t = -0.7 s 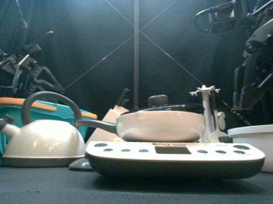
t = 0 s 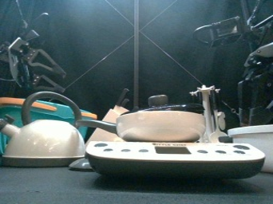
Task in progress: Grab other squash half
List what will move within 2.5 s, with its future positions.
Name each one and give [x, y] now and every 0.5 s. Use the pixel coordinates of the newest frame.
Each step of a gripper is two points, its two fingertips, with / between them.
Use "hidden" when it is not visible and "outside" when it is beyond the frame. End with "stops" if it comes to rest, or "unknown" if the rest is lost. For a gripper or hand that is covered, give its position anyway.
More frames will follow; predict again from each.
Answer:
right gripper: [242, 135]/[253, 134] [241, 139]/[257, 138] [240, 144]/[260, 142] [244, 149]/[262, 148] [246, 154]/[262, 154] [246, 156]/[260, 156]

